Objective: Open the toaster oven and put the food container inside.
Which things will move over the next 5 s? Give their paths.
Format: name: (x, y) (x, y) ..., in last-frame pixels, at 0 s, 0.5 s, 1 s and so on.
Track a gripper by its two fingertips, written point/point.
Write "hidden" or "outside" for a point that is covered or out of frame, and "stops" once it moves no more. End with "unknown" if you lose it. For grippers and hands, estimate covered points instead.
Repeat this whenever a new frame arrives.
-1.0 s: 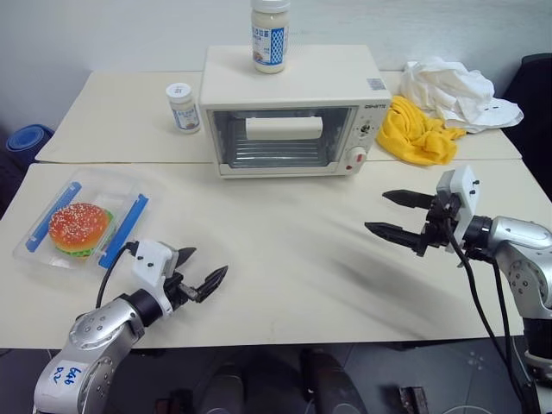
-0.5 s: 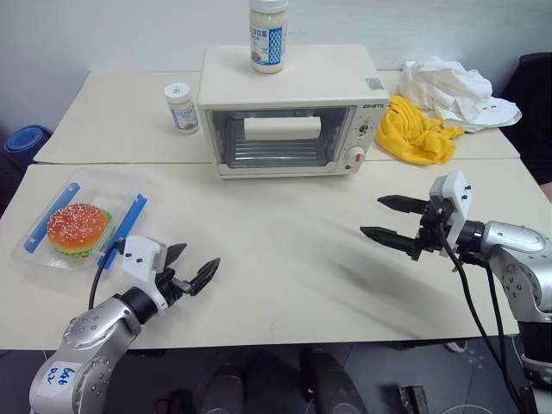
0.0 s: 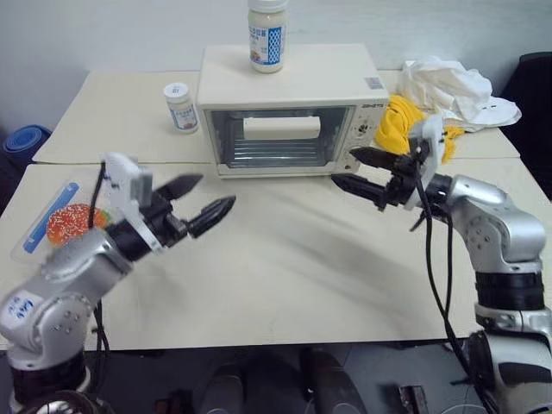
glass toaster oven door: (280, 140) (280, 140) (279, 154) (276, 178) (283, 191) (280, 204) stops
clear food container with burger: (82, 223) (82, 223) (82, 223) (82, 223) (82, 223) (82, 223) (82, 223) (86, 222) (109, 216) (131, 210) (189, 198)
left gripper: (203, 175)/(235, 197) (212, 143)/(246, 171) (219, 120)/(248, 140) (246, 129)/(251, 132) (249, 175)/(253, 179) (209, 220)/(219, 223) (84, 231)/(112, 231) (41, 254)/(49, 250) (67, 237)/(72, 236) (92, 220)/(95, 223) (154, 191)/(155, 198)
right gripper: (349, 152)/(330, 177) (324, 135)/(304, 154) (309, 153)/(293, 179) (313, 189)/(299, 216) (347, 205)/(332, 236) (351, 195)/(343, 235) (307, 194)/(313, 234) (295, 196)/(303, 234) (314, 198)/(319, 236) (334, 199)/(335, 238) (361, 200)/(354, 237)

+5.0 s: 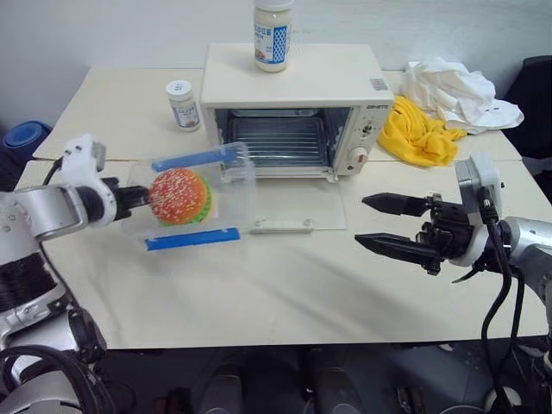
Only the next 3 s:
clear food container with burger: (189, 198) (276, 189) (274, 189) (281, 168) (280, 141) (272, 131) (275, 132)
left gripper: (154, 191)/(155, 198) (239, 172)/(240, 178) (212, 136)/(218, 140) (245, 169)/(249, 173) (264, 170)/(268, 174) (240, 163)/(245, 172) (195, 217)/(203, 245)
right gripper: (361, 200)/(354, 237) (385, 206)/(366, 239) (376, 218)/(357, 240) (336, 199)/(326, 210) (316, 170)/(312, 174) (329, 198)/(325, 201) (340, 260)/(336, 263)

